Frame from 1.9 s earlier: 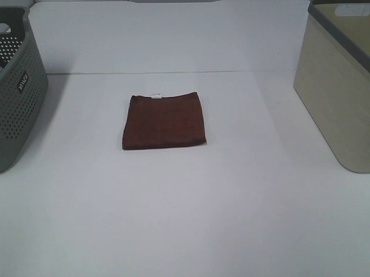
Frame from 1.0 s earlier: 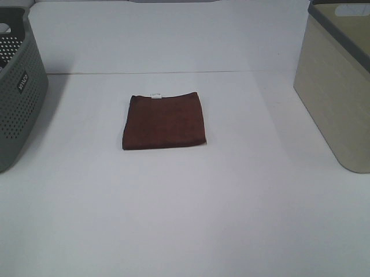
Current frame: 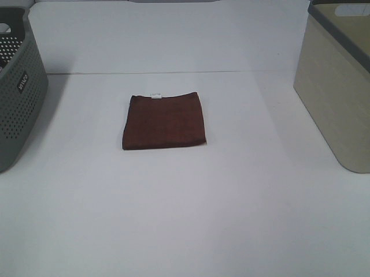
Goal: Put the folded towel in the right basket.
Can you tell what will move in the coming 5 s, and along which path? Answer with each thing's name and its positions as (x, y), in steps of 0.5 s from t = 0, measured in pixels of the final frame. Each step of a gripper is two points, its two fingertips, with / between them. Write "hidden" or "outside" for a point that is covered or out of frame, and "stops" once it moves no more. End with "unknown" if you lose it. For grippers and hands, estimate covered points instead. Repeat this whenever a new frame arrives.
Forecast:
black robot gripper: outside outside outside outside outside outside outside outside (198, 101)/(231, 109) (182, 106)/(210, 116) (185, 112)/(210, 122)

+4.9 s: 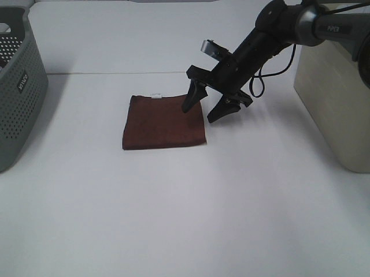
folded brown towel: (164, 122) (164, 122) (159, 123) (148, 125) (161, 118) (205, 80) (271, 37) (333, 14) (351, 27) hidden hidden
black robot gripper: (184, 112)/(210, 122) (185, 111)/(211, 121) (179, 115)/(203, 121) (170, 125)/(184, 126) (183, 108)/(187, 107) (212, 59)/(215, 58) outside outside outside outside outside

